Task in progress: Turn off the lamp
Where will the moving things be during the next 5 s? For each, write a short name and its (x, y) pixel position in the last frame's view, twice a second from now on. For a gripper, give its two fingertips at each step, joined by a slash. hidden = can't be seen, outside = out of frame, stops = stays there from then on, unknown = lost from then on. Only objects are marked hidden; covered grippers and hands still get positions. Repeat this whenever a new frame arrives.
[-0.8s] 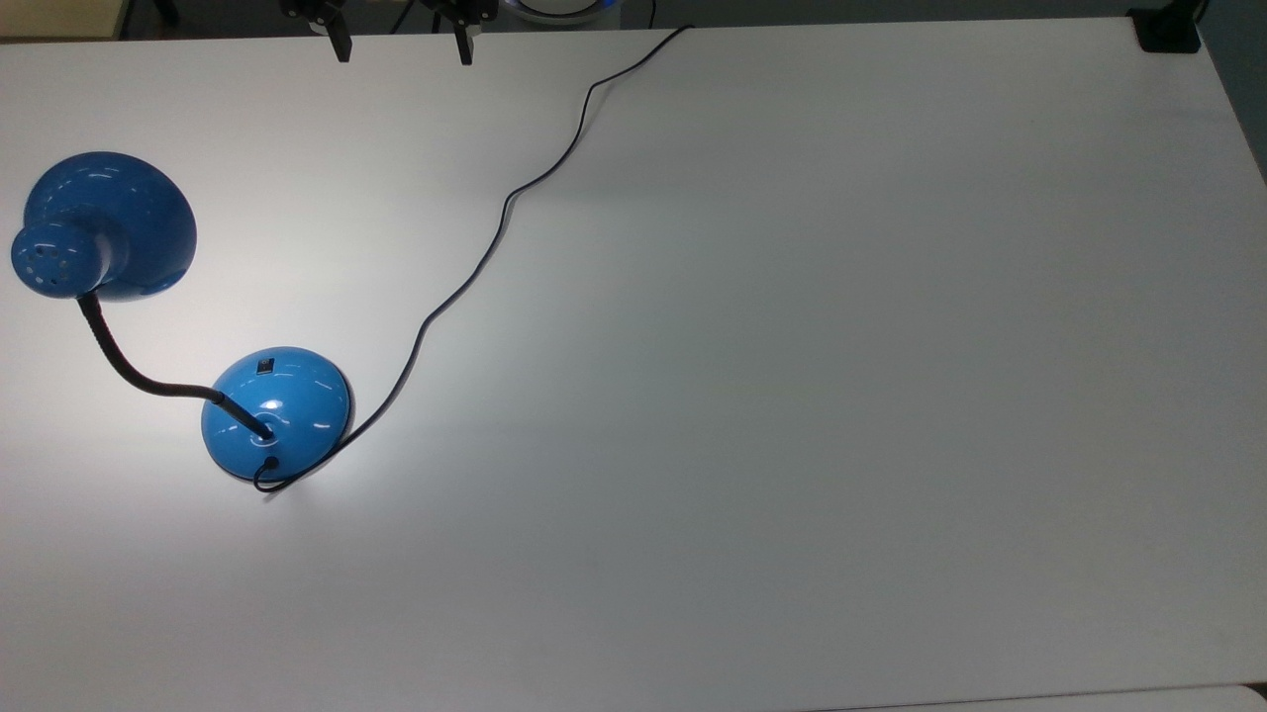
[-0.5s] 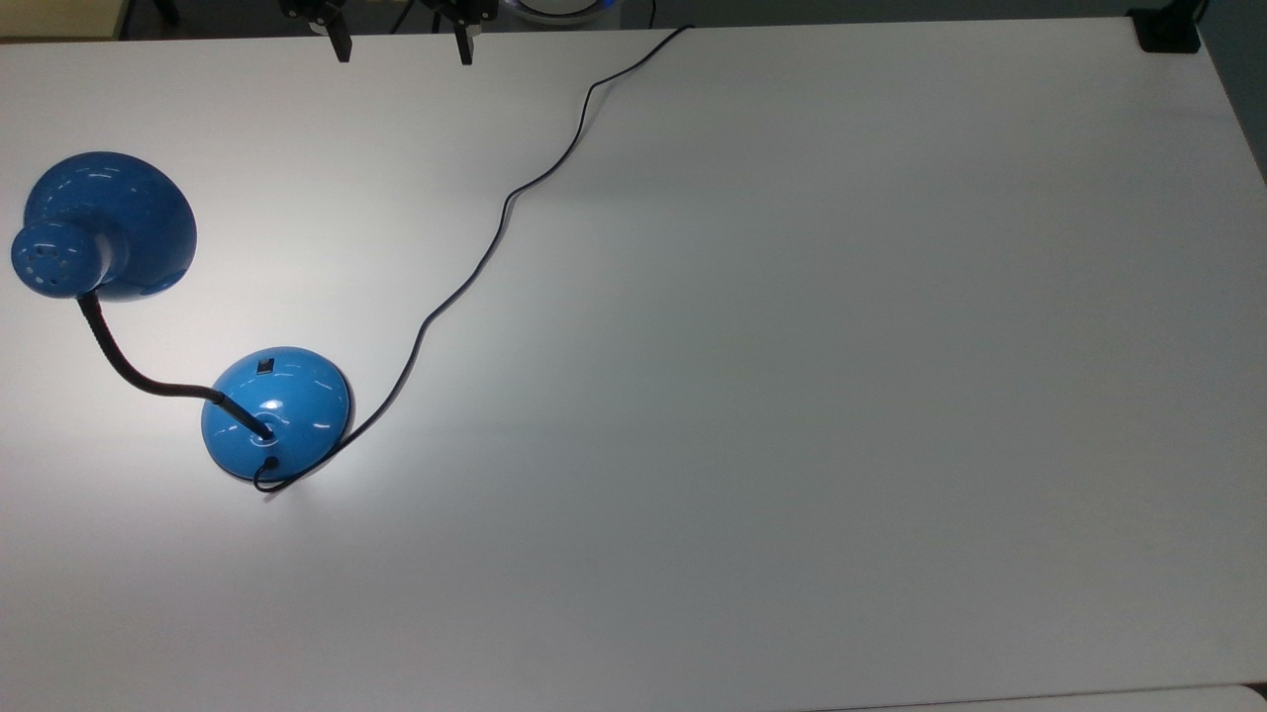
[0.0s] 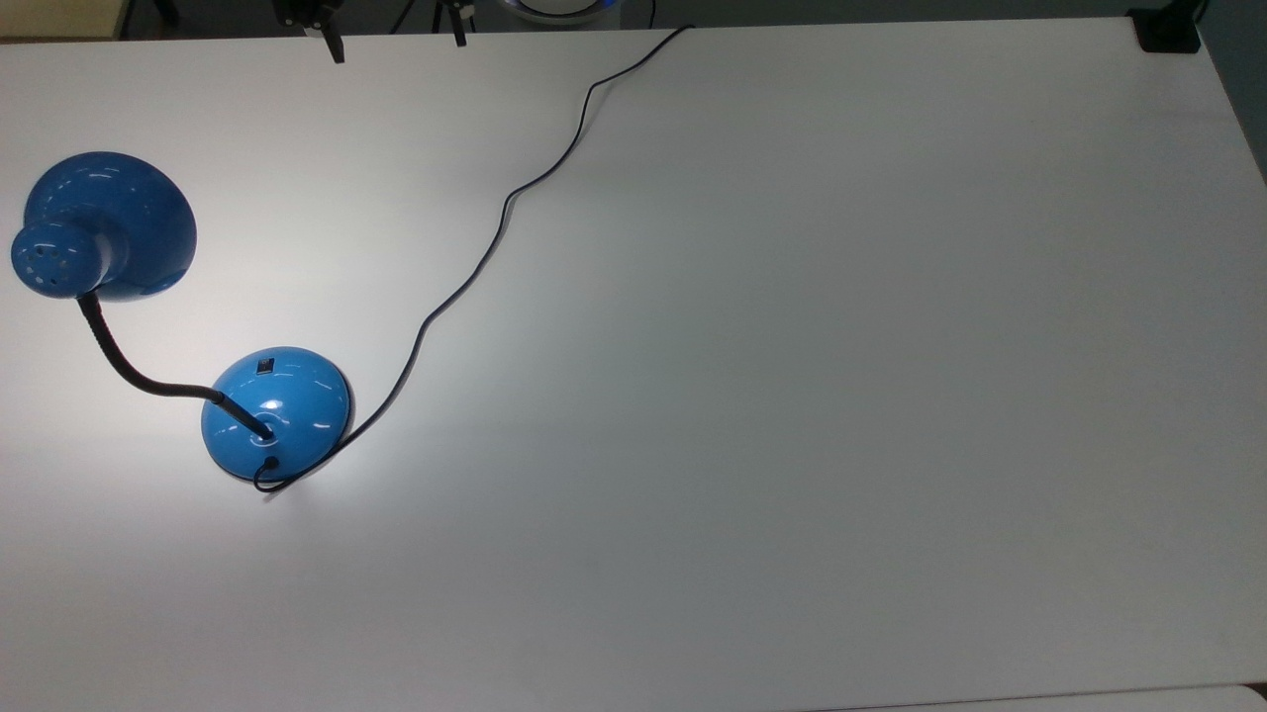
gripper: (344, 58)/(455, 44) (272, 80)/(371, 56) (271, 184)/(298, 181) (263, 277)/(264, 277) (254, 321)/(255, 321) (263, 335)/(264, 335) (261, 350)/(262, 350) stops

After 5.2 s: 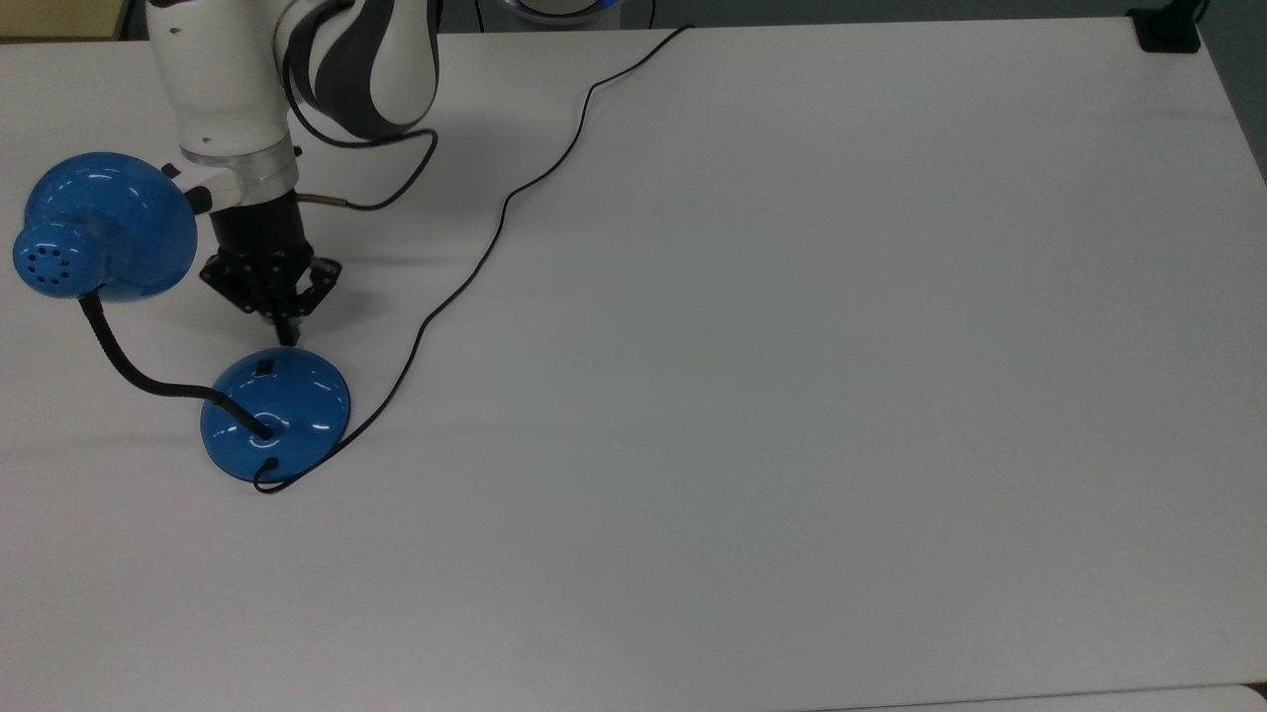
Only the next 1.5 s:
gripper: (289, 342)/(289, 342) (300, 226)/(330, 220) (273, 93)/(371, 77) (312, 19)/(427, 14)

